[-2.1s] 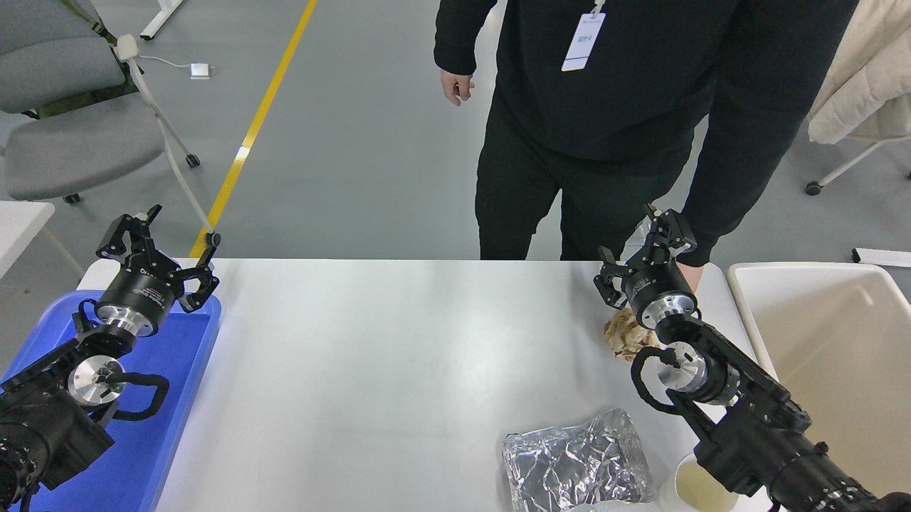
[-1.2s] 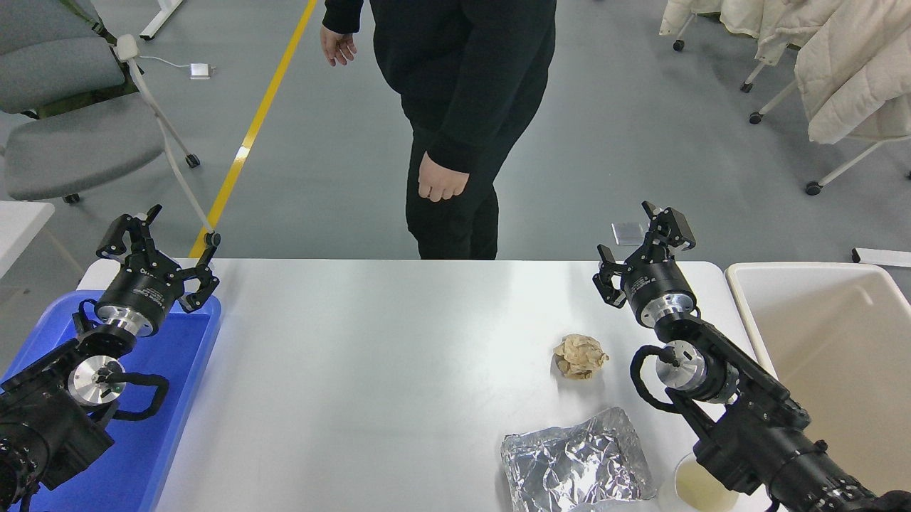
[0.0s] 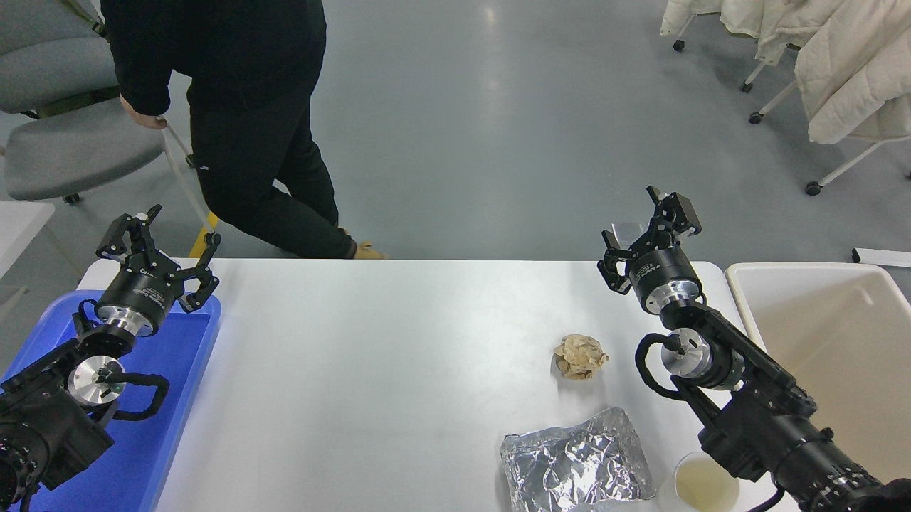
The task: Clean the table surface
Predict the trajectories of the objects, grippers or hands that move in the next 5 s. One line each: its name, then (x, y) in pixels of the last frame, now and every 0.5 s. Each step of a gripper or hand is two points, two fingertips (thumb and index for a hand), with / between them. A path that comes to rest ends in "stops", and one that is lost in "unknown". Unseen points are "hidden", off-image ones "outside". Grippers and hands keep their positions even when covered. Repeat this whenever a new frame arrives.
white paper cup: (702, 482) (702, 482) (702, 482) (702, 482) (702, 482) (702, 482) (702, 482) (702, 482) (702, 482) (695, 486) (685, 491)
left hand: outside (17, 46)/(7, 53) outside (20, 171)/(30, 181) (6, 152)/(11, 161) outside outside outside outside outside outside
right hand: (165, 122)/(157, 128) (129, 168)/(118, 176) (119, 161)/(115, 173) (113, 181)/(121, 199) (96, 174)/(105, 190) (93, 161)/(100, 175) (106, 168)/(114, 184) (115, 184)/(127, 198) (102, 204)/(111, 219) (89, 193)/(97, 210) (77, 166)/(83, 186)
robot's right gripper: (651, 177)/(608, 218) (625, 155)/(605, 205) (633, 178)/(647, 223) (732, 287)/(775, 325) (837, 433)/(905, 474) (831, 474)/outside (775, 472)/outside (729, 476)/outside (697, 477)/outside (683, 492)/(707, 506) (688, 501)/(688, 501)

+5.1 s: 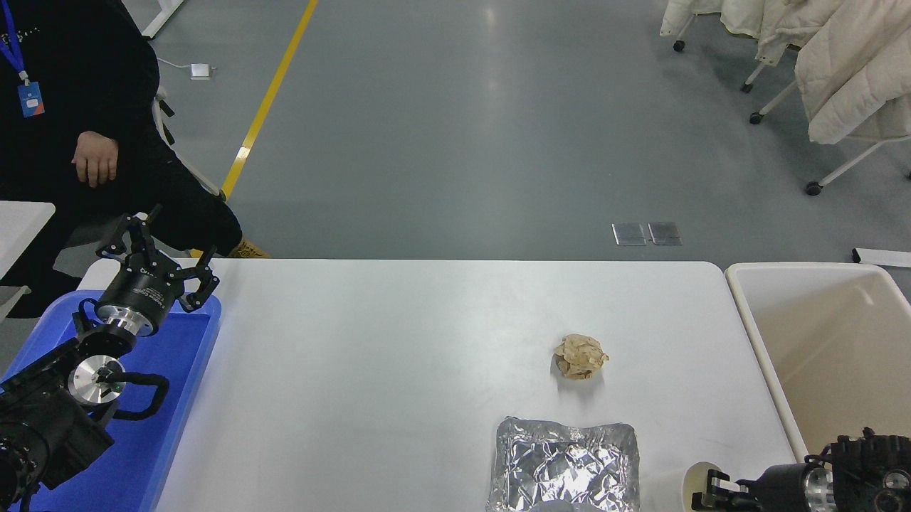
white paper cup: (683, 492) (709, 472) (819, 419) (902, 327) hidden hidden hidden hidden (878, 347) (870, 354) hidden
right hand: (75, 162)/(81, 182) (92, 173)/(99, 190) (88, 175)/(95, 192) (87, 176)/(94, 193) (88, 174)/(94, 190) (86, 170)/(93, 186) (67, 145)/(71, 161) (79, 134)/(84, 150) (93, 122)/(100, 139) (95, 107)/(103, 124) (90, 108)/(98, 124)
robot's right gripper: (688, 501)/(688, 501) (714, 480)/(714, 480) (817, 426)/(817, 426) outside outside outside outside outside (887, 354)/(887, 354) (867, 339)/(903, 390) (889, 327)/outside

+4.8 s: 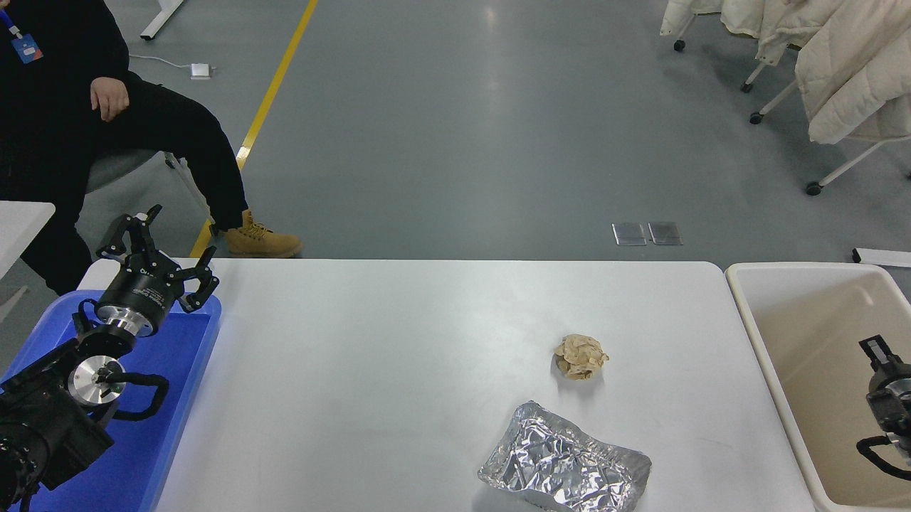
right hand: (94, 104)/(102, 119) (84, 115)/(91, 132) (69, 135)/(76, 150) (40, 172)/(45, 189) (30, 183)/(36, 201) (42, 168)/(48, 185) (59, 150)/(67, 167) (76, 142)/(84, 158) (98, 145)/(104, 159) (117, 131)/(122, 144) (142, 108)/(147, 119)
robot's right gripper: (877, 335)/outside (888, 271)/outside (783, 166)/(778, 218) (688, 166)/(658, 214) (648, 193)/(608, 232) (643, 205)/(602, 242) (597, 211)/(577, 256) (630, 273)/(645, 309) (741, 292)/(760, 329) (786, 425)/(833, 458) (742, 493)/outside

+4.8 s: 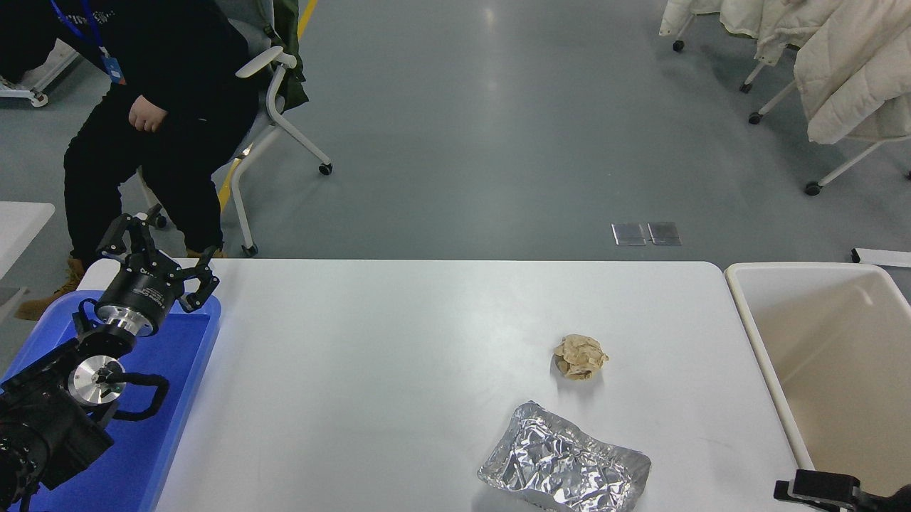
silver foil tray: (565, 464) (565, 464) (565, 464) (565, 464) (565, 464) (565, 470) (574, 479) (654, 443) (782, 405) (853, 355) (885, 309)
right hand: (131, 118)/(137, 129) (161, 91)/(165, 103) (247, 71)/(249, 82) (331, 52)/(332, 64) (404, 42)/(406, 55) (477, 33)/(478, 46) (533, 28)/(534, 40) (566, 24)/(567, 35) (576, 25)/(578, 37) (601, 49)/(601, 61) (639, 73)/(636, 86)
robot's right gripper: (773, 488)/outside (692, 493)/outside (638, 490)/outside (618, 492)/outside (603, 497)/outside (610, 503)/(610, 503) (627, 506)/(627, 506) (694, 469)/(694, 469) (851, 422)/(851, 422) outside outside

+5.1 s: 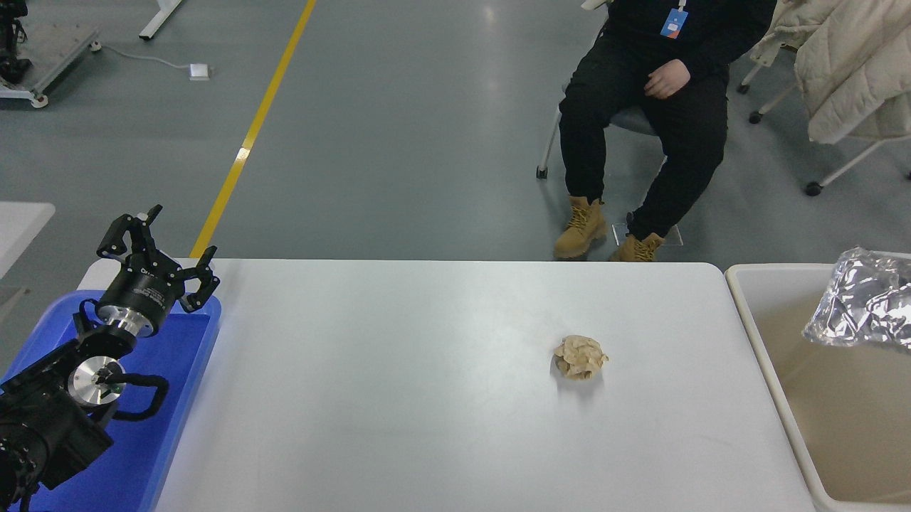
silver foil tray: (885, 303) (877, 323) (855, 345) (839, 347) hidden hidden hidden hidden hidden hidden hidden
left hand: outside outside outside outside (716, 0)/(736, 6) (736, 0)/(757, 6) (728, 0)/(749, 3) (745, 0)/(768, 8) (759, 16)/(778, 29) (775, 14)/(792, 28) (815, 0)/(832, 10)
right hand: (649, 75)/(645, 90) (641, 78)/(636, 92) (636, 78)/(633, 95) (656, 74)/(655, 91) (682, 71)/(679, 84) (717, 80)/(714, 94) (735, 106)/(734, 120) (741, 130)/(737, 143) (736, 157)/(730, 169) (735, 175)/(731, 184) (743, 179)/(741, 188)
robot's right gripper: outside outside outside (876, 364)/outside outside (870, 230)/(867, 286) (733, 181)/(718, 236) (645, 195)/(614, 242) (633, 217)/(599, 260) (613, 222)/(597, 269) (621, 171)/(607, 220)

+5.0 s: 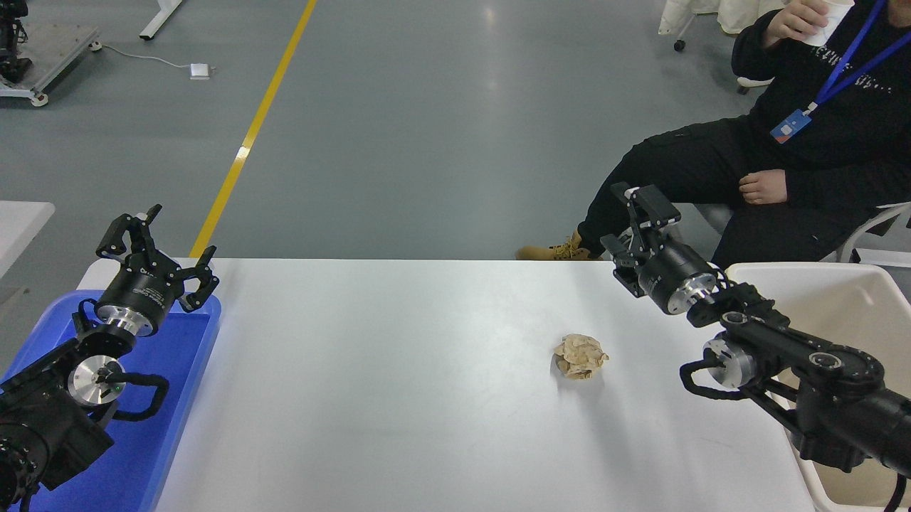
left hand: (811, 0)/(828, 10) (869, 0)/(883, 9) (899, 0)/(910, 7) (900, 1)/(910, 8) (897, 0)/(910, 6) (890, 0)/(907, 3) (896, 0)/(909, 7) stops
right hand: (742, 179)/(740, 189) (758, 170)/(754, 179) (770, 173)/(765, 182) (762, 177)/(759, 186) stops
robot's right gripper: (618, 176)/(606, 225) (650, 132)/(625, 183) (585, 230)/(605, 267) (573, 304)/(615, 323) (564, 345)/(615, 362) (560, 343)/(611, 360) (548, 346)/(598, 363) (569, 327)/(617, 343) (567, 339)/(617, 354) (589, 359)/(593, 360) (586, 352)/(586, 352)

